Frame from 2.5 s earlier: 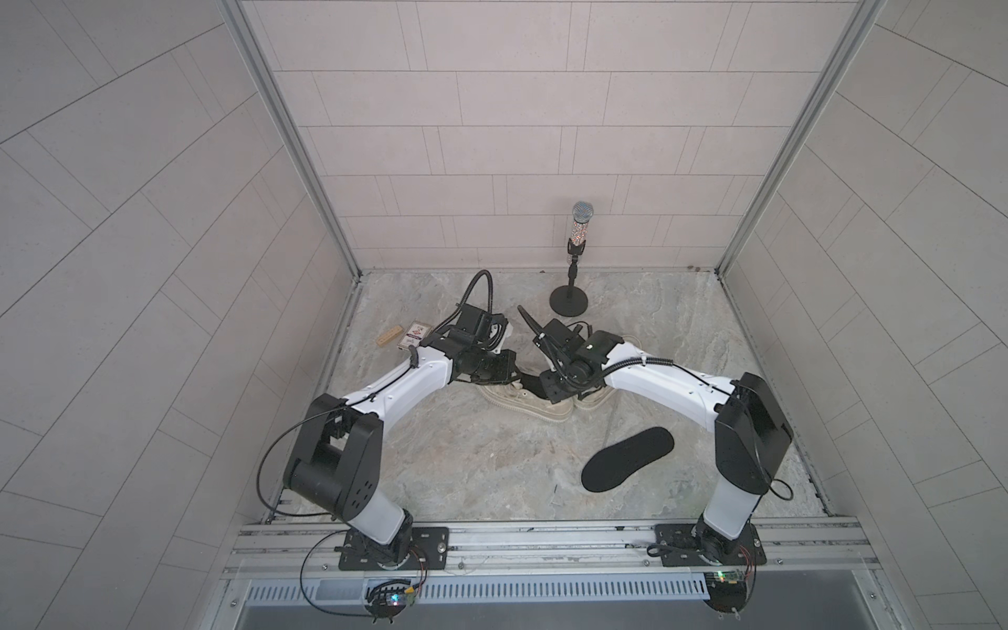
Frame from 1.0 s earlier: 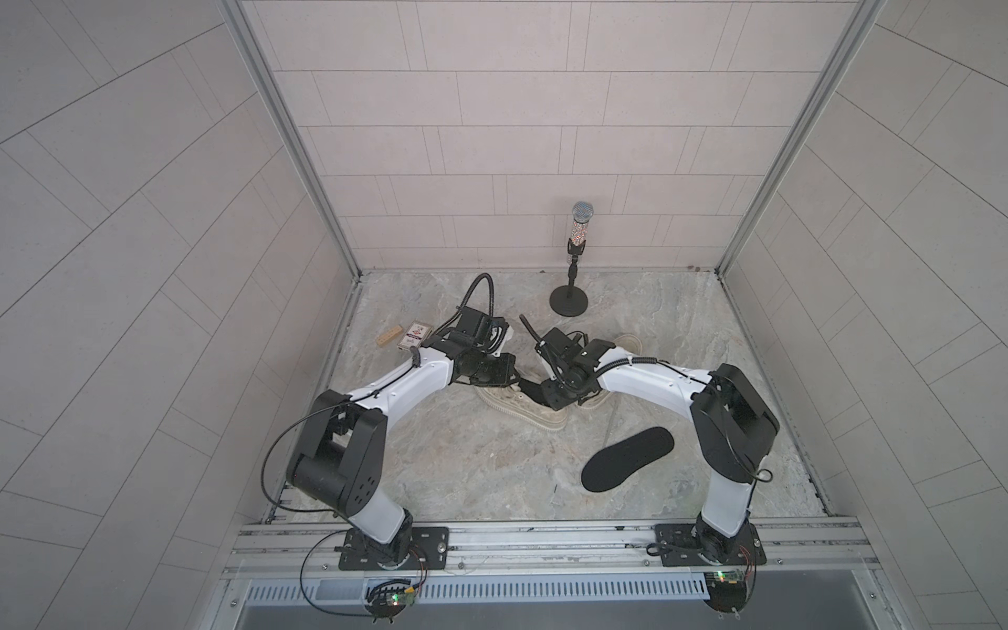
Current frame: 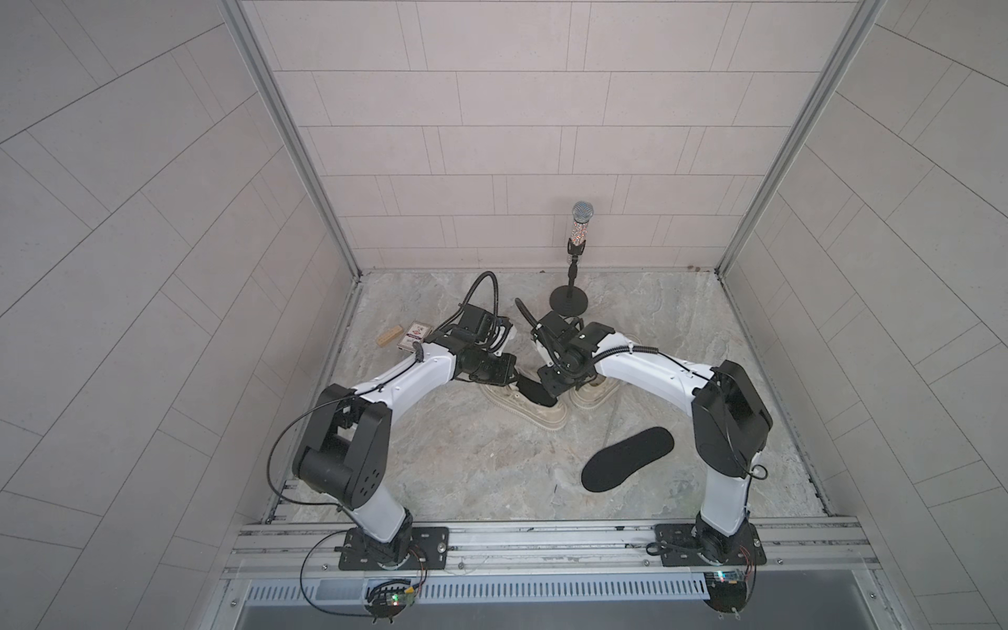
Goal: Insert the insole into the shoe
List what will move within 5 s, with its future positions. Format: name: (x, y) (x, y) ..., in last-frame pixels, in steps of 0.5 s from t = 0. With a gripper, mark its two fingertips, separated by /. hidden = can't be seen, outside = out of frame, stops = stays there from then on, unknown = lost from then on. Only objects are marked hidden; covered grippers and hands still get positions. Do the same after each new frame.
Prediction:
right gripper: (543, 386)/(553, 395) (541, 398)/(550, 407) (544, 398)/(553, 407) (545, 396)/(554, 405) (544, 394)/(553, 404) (544, 392)/(553, 402) (543, 391)/(553, 401) (540, 389)/(550, 398) (529, 395)/(540, 405) (524, 406)/(535, 417) (523, 407)/(532, 416)

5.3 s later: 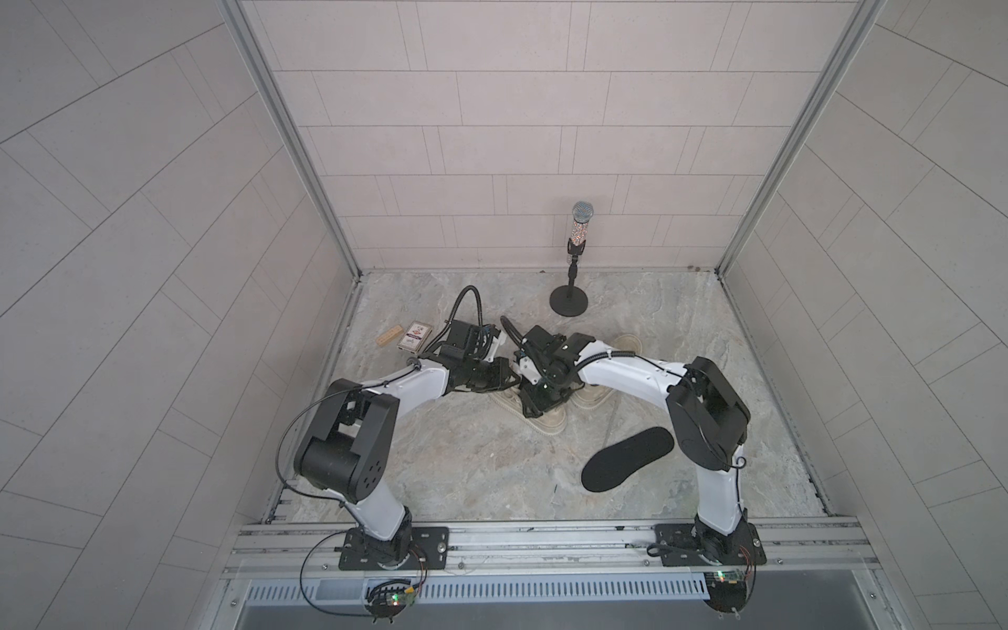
black insole: (523, 389) (523, 391) (524, 385) (524, 383) (523, 381) (512, 386) (518, 383) (513, 380) (487, 381) stops
beige sneaker: (524, 402) (521, 405) (523, 401) (522, 399) (521, 395) (506, 400) (513, 397) (510, 394) (483, 390) stops
left gripper: (520, 378)/(515, 386) (521, 378)/(517, 386) (520, 375)/(514, 383) (520, 374)/(513, 383) (518, 373)/(512, 383) (512, 375)/(506, 384) (514, 371)/(508, 380) (514, 366)/(507, 377) (486, 364)/(478, 373) (488, 365)/(478, 372) (499, 367)/(486, 372)
right gripper: (523, 408)/(532, 417) (518, 413)/(528, 419) (539, 389)/(549, 398) (546, 387)/(554, 396) (539, 394)/(548, 403) (517, 405)/(526, 414) (531, 397)/(539, 405) (524, 395)/(530, 404) (489, 389)/(495, 401) (513, 384)/(520, 395) (554, 379)/(562, 389)

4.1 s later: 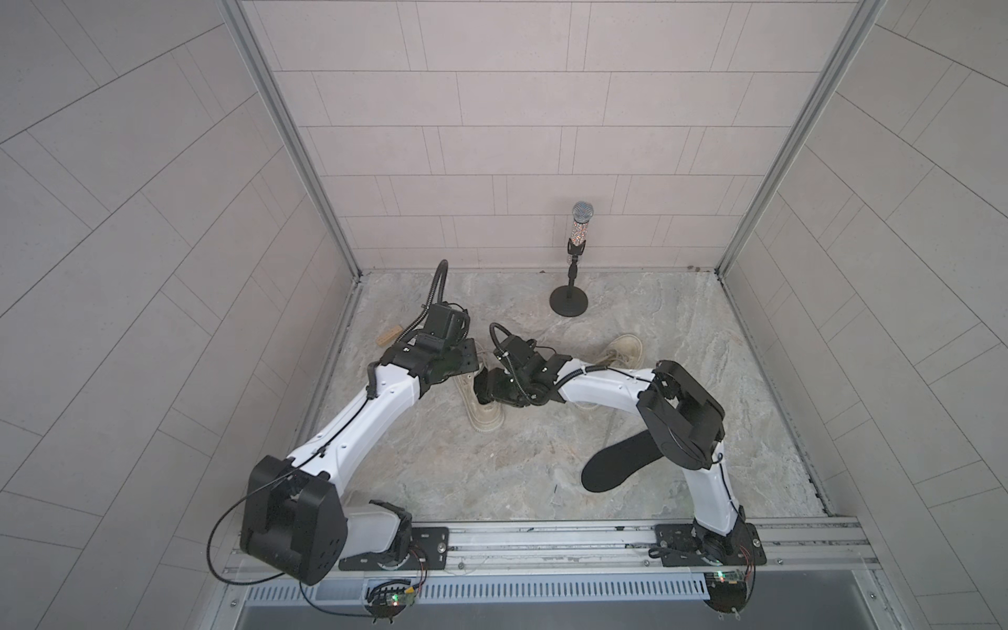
beige sneaker: (603, 375) (603, 375) (603, 375) (603, 375) (606, 380) (549, 399) (555, 401) (563, 399) (563, 393) (561, 386) (551, 379)
left gripper: (479, 364)/(471, 372) (490, 366)/(479, 372) (501, 367)/(488, 372) (510, 369)/(495, 372) (510, 370)/(495, 373) (522, 375)/(510, 381) (537, 388)/(530, 398) (555, 392)/(549, 402) (557, 387)/(550, 397) (553, 382)/(547, 392) (545, 386)/(539, 394)
right gripper: (480, 387)/(487, 400) (521, 383)/(528, 394) (562, 378)/(570, 388) (594, 372)/(602, 380) (597, 381)/(605, 389) (558, 390)/(567, 400) (555, 393)/(562, 403) (565, 391)/(571, 399) (569, 383)/(575, 391) (571, 374)/(577, 382) (562, 368)/(568, 376)

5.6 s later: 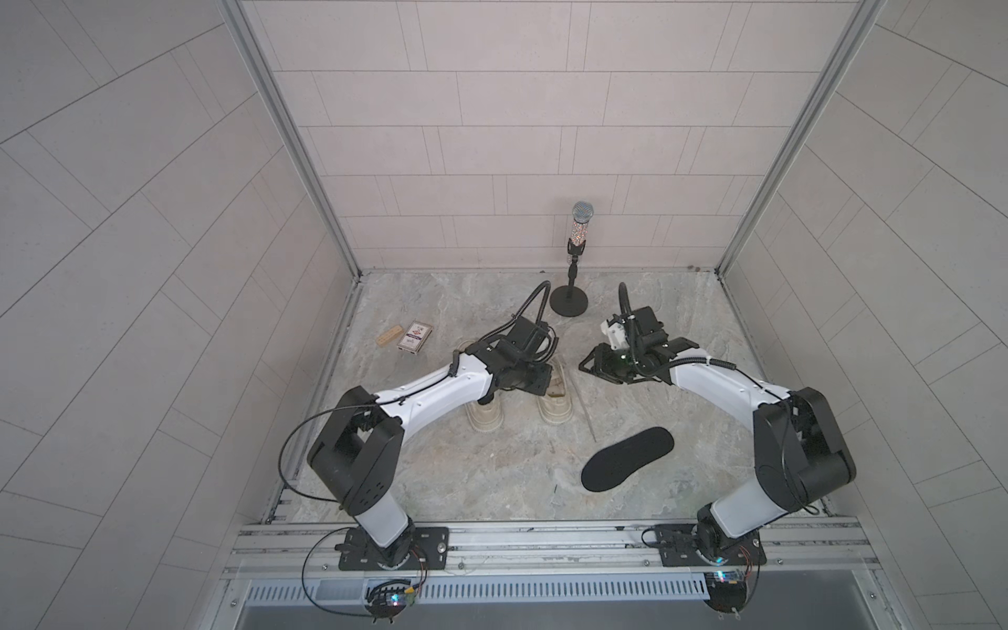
black insole: (627, 458) (627, 458) (627, 458) (620, 436) (613, 414) (609, 405) (608, 405) (613, 403) (625, 400) stops
right gripper: (578, 365)/(584, 372) (625, 410)/(636, 420) (655, 447)/(666, 460) (639, 416)/(648, 427) (623, 384)/(630, 394) (617, 388)/(624, 398) (599, 416)/(614, 424) (597, 418)/(614, 426) (619, 389)/(631, 399) (604, 368)/(614, 378) (591, 392)/(603, 399)

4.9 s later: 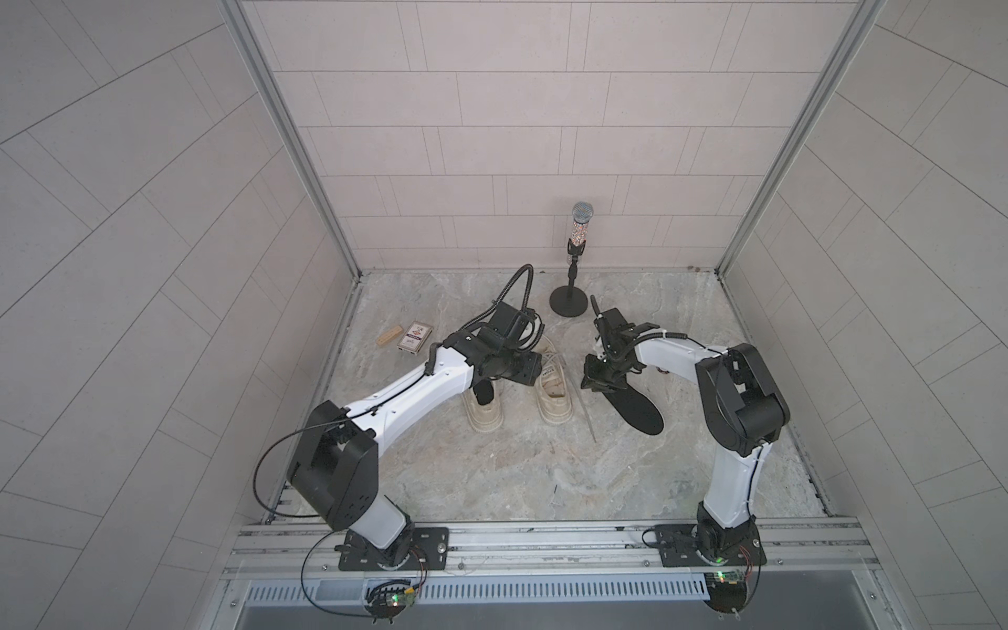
black insole: (625, 398) (622, 406) (622, 405) (622, 405) (611, 367) (595, 358) (579, 348) (562, 339) (564, 339) (573, 309) (573, 303)
left gripper: (540, 375)/(532, 384) (542, 375)/(534, 384) (543, 375)/(535, 384) (543, 375)/(535, 384) (562, 345)/(548, 356) (562, 342)/(547, 352) (562, 339)/(546, 349) (562, 335)/(545, 345) (552, 333)/(544, 343) (563, 304)/(558, 315) (564, 298)/(559, 309)
right gripper: (581, 384)/(594, 391) (617, 414)/(628, 422) (646, 436)/(655, 449) (643, 428)/(652, 441) (633, 378)/(639, 391) (625, 370)/(632, 381) (616, 361)/(625, 372) (608, 353)/(617, 362) (624, 325)/(635, 343) (597, 302)/(603, 314) (588, 293)/(591, 305)

